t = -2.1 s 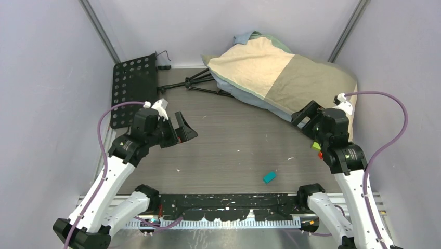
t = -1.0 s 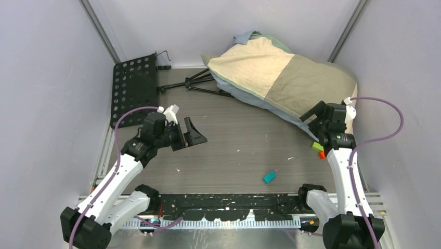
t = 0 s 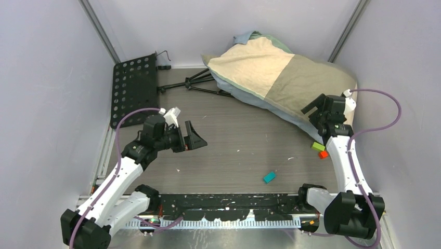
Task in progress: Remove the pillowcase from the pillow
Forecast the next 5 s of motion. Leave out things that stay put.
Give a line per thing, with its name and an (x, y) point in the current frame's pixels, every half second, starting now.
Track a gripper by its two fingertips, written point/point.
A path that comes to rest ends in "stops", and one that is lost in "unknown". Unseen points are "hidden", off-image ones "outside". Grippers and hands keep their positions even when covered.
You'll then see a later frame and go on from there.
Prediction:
blue and tan pillowcase: (283, 81) (283, 83) (282, 77) (277, 86) (263, 114) (265, 119) (265, 119) (263, 118) (243, 116) (194, 123) (199, 130)
teal block: (269, 177) (269, 177) (269, 177) (269, 177) (269, 177) hidden hidden hidden hidden hidden (192, 206)
robot's left gripper: (192, 146)/(206, 143) (194, 148)/(208, 144) (191, 147)/(205, 145) (191, 142)/(205, 140) (197, 138)/(210, 134) (203, 119)/(217, 113) (216, 97)/(229, 90) (229, 80)/(229, 79) (214, 52)/(214, 52) (185, 57)/(185, 57) (212, 66)/(213, 66)
robot's right gripper: (306, 110)/(319, 124) (311, 104)/(325, 119) (321, 80)/(322, 81) (266, 69)/(266, 69) (248, 100)/(266, 101) (266, 118)/(286, 120) (267, 133)/(285, 136) (286, 123)/(286, 123) (313, 65)/(313, 65) (265, 71)/(281, 73) (245, 124)/(261, 126)

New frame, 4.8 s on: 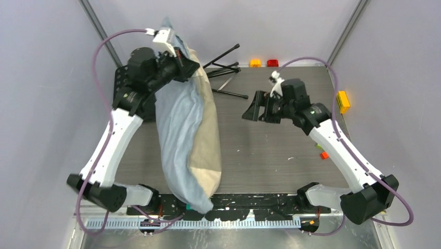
blue and tan pillowcase: (187, 125) (225, 141) (244, 141) (239, 141) (238, 141) (238, 131) (233, 115) (225, 122) (222, 125) stops
robot's left gripper: (200, 64)/(200, 64) (248, 84)/(254, 86) (183, 100)/(204, 108) (194, 148)/(211, 148) (204, 161)/(218, 156) (212, 154)/(212, 153) (194, 101)/(195, 101) (177, 76)/(197, 71) (162, 103)/(183, 98) (192, 122)/(212, 121) (210, 120)/(231, 122)
robot's right gripper: (243, 117)/(258, 118) (256, 116)/(274, 119) (264, 99)/(285, 102) (257, 87)/(272, 95) (247, 98)/(248, 99) (251, 94)/(251, 94) (272, 74)/(272, 74) (233, 121)/(246, 123) (253, 122)/(271, 123) (277, 122)/(290, 129) (279, 130)/(293, 138)

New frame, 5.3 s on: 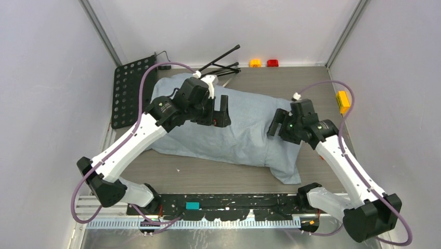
robot's left gripper: (210, 119)/(231, 122) (235, 121)/(255, 128) (247, 124)/(258, 129) (232, 120)/(232, 120) (222, 121)/(222, 121) (221, 121)/(221, 121) (218, 122)/(218, 122) (215, 119)/(221, 121) (234, 118)/(251, 128) (245, 126)/(263, 137) (239, 120)/(240, 120)
robot's right gripper: (267, 133)/(283, 138) (264, 130)/(282, 134) (272, 134)/(279, 136) (284, 137)/(285, 137) (276, 133)/(295, 138) (270, 132)/(290, 137) (288, 146)/(293, 149) (277, 145)/(277, 145) (269, 144)/(269, 144) (275, 144)/(275, 144) (282, 147)/(282, 147)

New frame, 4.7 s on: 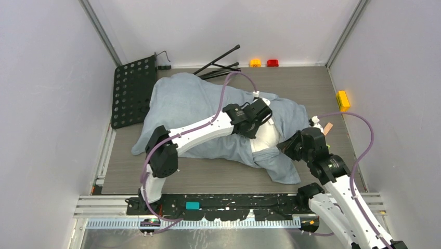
blue and tan pillowcase: (220, 124) (218, 123) (215, 126) (211, 129) (210, 129) (211, 129) (212, 129) (212, 129) (208, 130) (207, 131) (200, 130)
white pillow: (222, 123) (218, 120) (214, 119) (214, 126) (214, 128) (215, 128) (216, 128) (214, 128) (211, 127) (212, 126) (212, 122)
robot's left gripper: (247, 132)/(250, 134) (236, 118)/(236, 118) (221, 110)/(222, 110) (214, 113)/(217, 113) (217, 121)/(235, 130) (234, 125)/(252, 141) (257, 126)/(274, 144) (247, 143)/(252, 147) (234, 139)/(235, 139) (233, 132)/(234, 132) (210, 119)/(211, 119)
robot's right gripper: (279, 146)/(279, 146) (281, 146)/(281, 146) (283, 152)/(283, 152) (268, 146)/(272, 149) (268, 141)/(285, 147) (285, 132)/(304, 141) (290, 132)/(308, 139) (297, 134)/(314, 142) (264, 132)/(279, 135) (276, 123)/(277, 123) (282, 118)/(282, 118)

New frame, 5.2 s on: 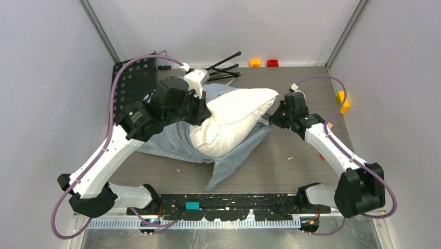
blue and tan pillowcase: (196, 129) (200, 130) (205, 134) (206, 134) (206, 132) (206, 132) (206, 132) (204, 132) (196, 134) (195, 130) (196, 125)
white pillow: (212, 120) (217, 123) (220, 131) (220, 131) (220, 131) (221, 132) (221, 132) (222, 132) (231, 129) (231, 121) (226, 114)
robot's left gripper: (208, 112)/(209, 113) (234, 106)/(237, 107) (220, 103)/(237, 108) (204, 113)/(223, 119) (224, 121)/(243, 131) (231, 121)/(251, 130) (238, 126)/(257, 136) (243, 137)/(249, 140) (198, 120)/(198, 120) (188, 122)/(191, 121) (200, 142)/(216, 146)
robot's right gripper: (271, 120)/(271, 120) (279, 106)/(294, 113) (268, 123)/(280, 134) (272, 135)/(285, 145) (270, 142)/(272, 143) (270, 142)/(271, 142) (271, 144)/(272, 145) (272, 145)/(273, 146) (286, 134)/(287, 135) (281, 117)/(282, 117) (269, 99)/(270, 100)

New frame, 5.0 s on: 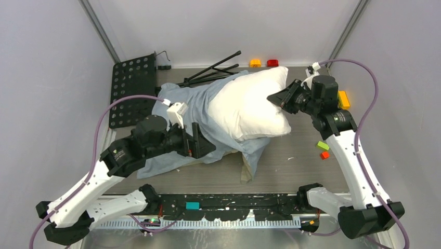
blue and tan pillowcase: (196, 125) (196, 125) (196, 125) (196, 124) (191, 122) (179, 122) (174, 120) (174, 120) (174, 120) (176, 118) (179, 119)
white pillow: (226, 113) (226, 115) (226, 116) (227, 115) (228, 114) (223, 118) (219, 122) (219, 122) (219, 122) (220, 117) (225, 111)
robot's left gripper: (200, 142)/(216, 146) (228, 158)/(246, 167) (238, 153)/(256, 159) (235, 148)/(249, 148) (202, 137)/(203, 137) (182, 122)/(182, 122) (193, 109)/(194, 109) (195, 108)/(196, 108) (196, 109)/(197, 109) (192, 106)/(193, 106) (195, 95)/(195, 95)
robot's right gripper: (268, 99)/(270, 99) (268, 101)/(270, 102) (270, 103)/(272, 104) (272, 103)/(274, 104) (285, 103)/(287, 104) (281, 106)/(283, 107) (275, 103)/(293, 107) (248, 110)/(262, 104) (242, 129)/(257, 119) (255, 115)/(255, 115) (262, 101)/(262, 101)

